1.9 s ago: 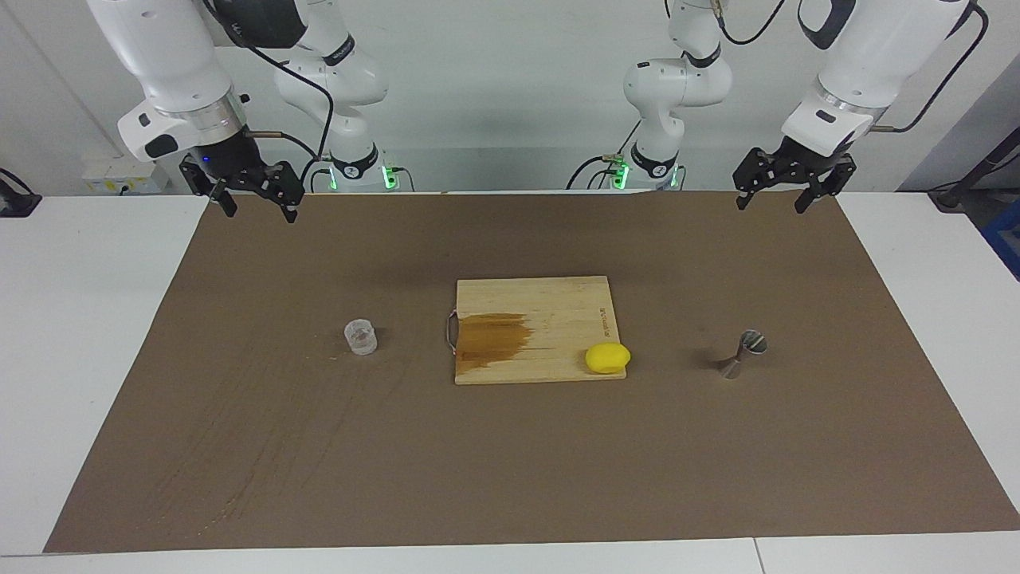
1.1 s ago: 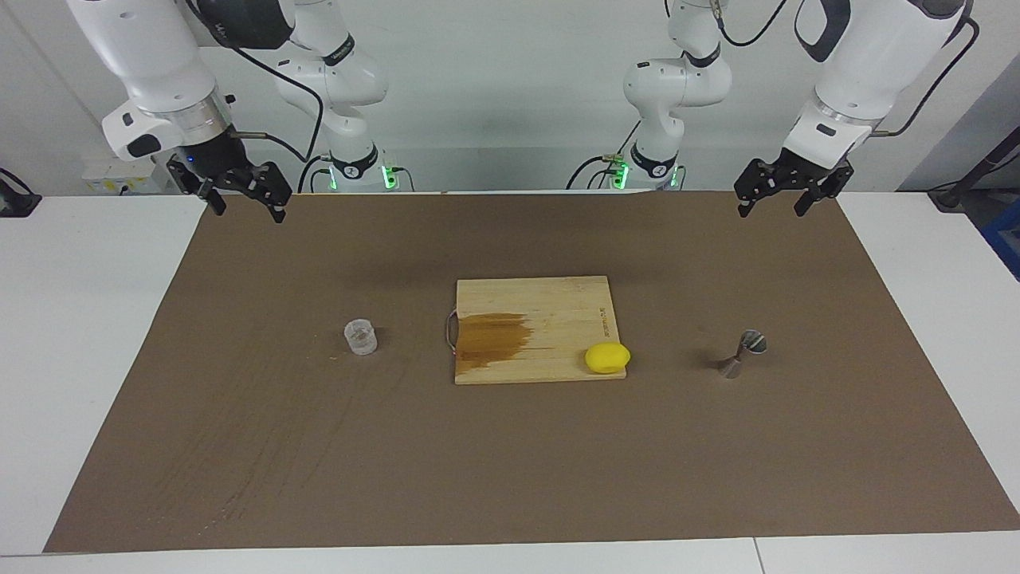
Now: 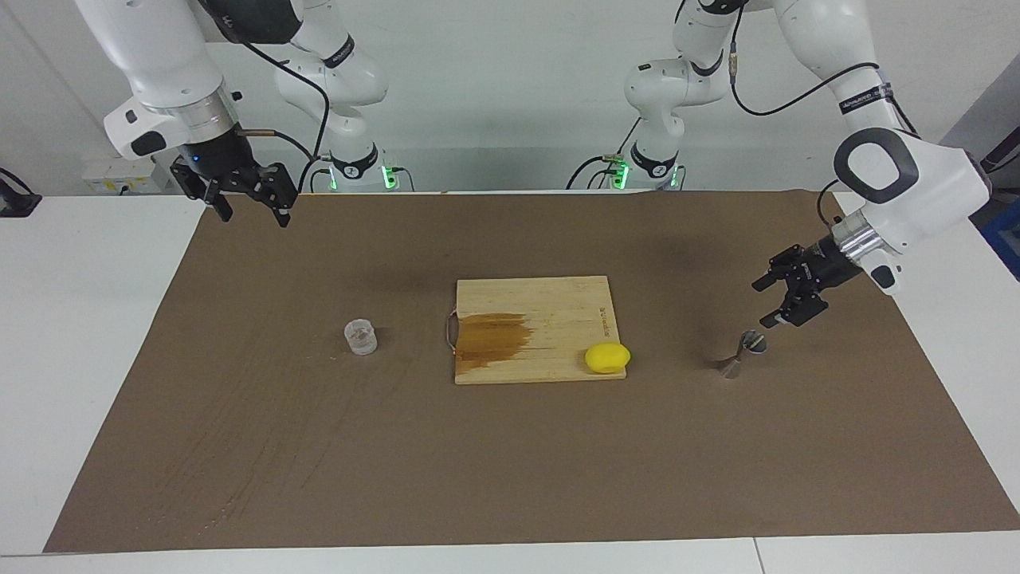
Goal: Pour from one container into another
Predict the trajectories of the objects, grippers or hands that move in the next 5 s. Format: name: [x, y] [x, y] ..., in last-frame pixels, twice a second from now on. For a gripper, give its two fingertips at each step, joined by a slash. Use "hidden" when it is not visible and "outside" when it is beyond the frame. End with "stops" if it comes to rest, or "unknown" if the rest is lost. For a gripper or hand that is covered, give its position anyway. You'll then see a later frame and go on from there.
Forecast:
metal jigger: [743, 354] [743, 354] [743, 354] [743, 354] [743, 354] [742, 354] [735, 355] [700, 353] [617, 346] [526, 335] [495, 333]
robot's left gripper: [767, 324]/[758, 291] [794, 352]/[754, 318] [784, 357]/[744, 324] [776, 360]/[736, 328] [771, 360]/[735, 331] [766, 359]/[737, 336] [760, 357]/[738, 340] [721, 355]/[701, 334] [634, 346]/[615, 323] [527, 335]/[511, 316] [499, 335]/[484, 317]
robot's right gripper: [230, 216]/[283, 222] [230, 215]/[287, 221] [233, 217]/[290, 221] [235, 221]/[292, 225] [234, 221]/[292, 225] [235, 221]/[293, 225] [234, 220]/[291, 224] [232, 219]/[289, 224] [231, 218]/[287, 226] [255, 228]/[294, 249] [286, 272]/[304, 306]

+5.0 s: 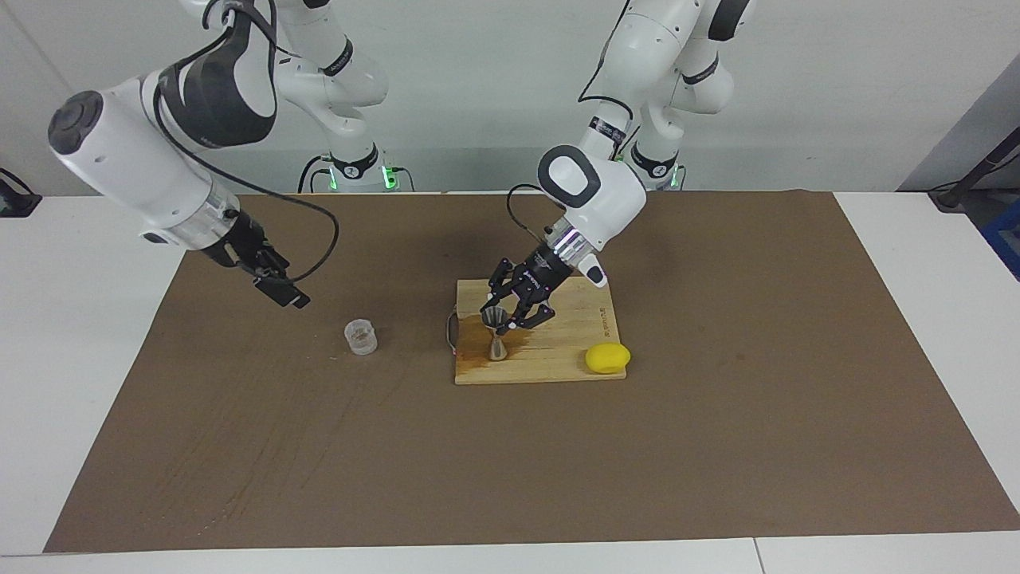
small clear cup: [360, 336] [360, 336] [360, 336] [360, 336] [360, 336] [360, 334] [352, 337] [388, 329] [434, 319] [458, 316] [459, 319]
robot's left gripper: [499, 335]/[484, 316] [494, 332]/[480, 314] [488, 328]/[474, 310] [500, 333]/[475, 299] [530, 310]/[497, 277] [653, 346]/[614, 322] [731, 359]/[706, 339] [759, 332]/[762, 303] [754, 282]/[791, 264] [755, 220]/[807, 217] [756, 198]/[808, 196]
robot's right gripper: [285, 270]/[304, 303] [308, 303]/[312, 343] [331, 320]/[332, 358] [346, 318]/[348, 355] [357, 317]/[360, 353] [364, 323]/[366, 351] [356, 333]/[355, 353] [392, 326]/[391, 347] [430, 317]/[430, 339] [448, 318]/[449, 340] [458, 313]/[465, 333]

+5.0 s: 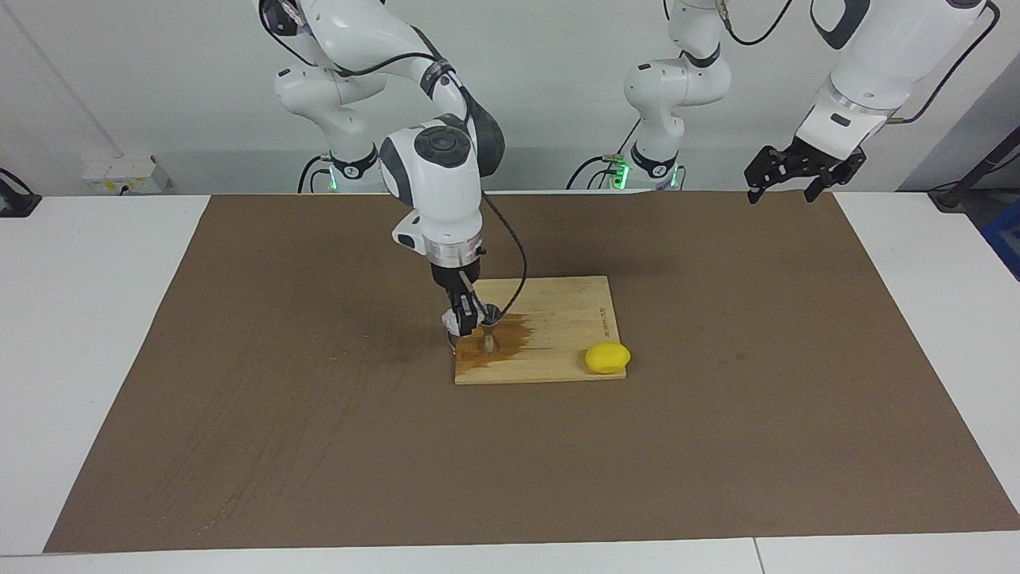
small clear cup: [459, 319] [461, 316] [460, 315] [467, 313] [468, 314] [463, 317] [444, 326] [403, 335] [358, 337] [345, 329] [344, 326]
robot's right gripper: [458, 313]/[465, 333] [459, 311]/[469, 329] [456, 312]/[467, 330] [467, 307]/[476, 326] [465, 308]/[473, 327] [462, 310]/[467, 331] [445, 320]/[446, 342] [406, 333]/[402, 356] [362, 331]/[356, 353] [351, 325]/[345, 345] [343, 312]/[336, 346]

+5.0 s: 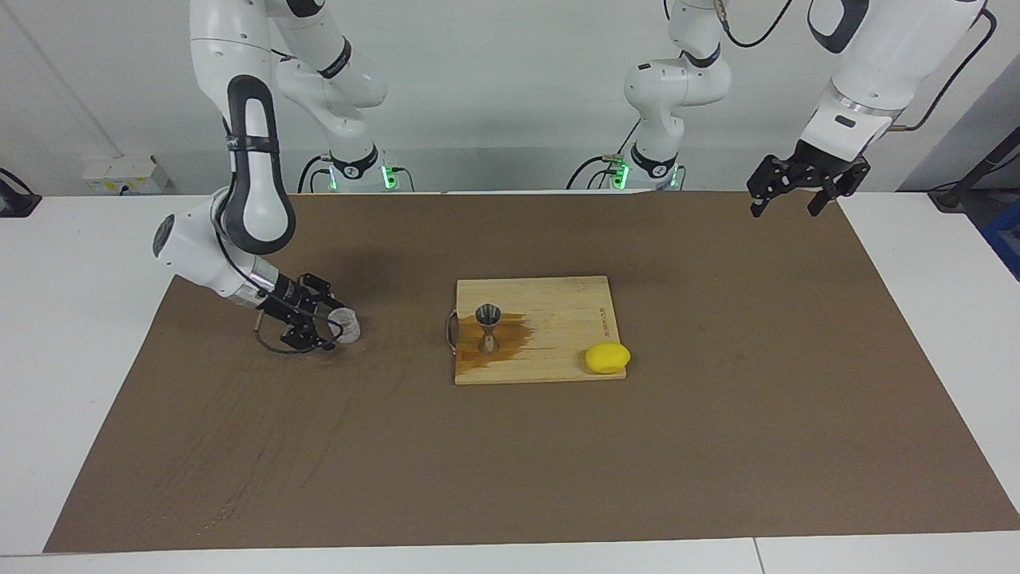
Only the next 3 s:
robot's right gripper: [341, 311]/[332, 346] [313, 307]/[305, 342] [303, 301]/[320, 326] [268, 272]/[309, 281] [252, 226]/[306, 230] [235, 209]/[293, 215] [236, 210]/[293, 215]

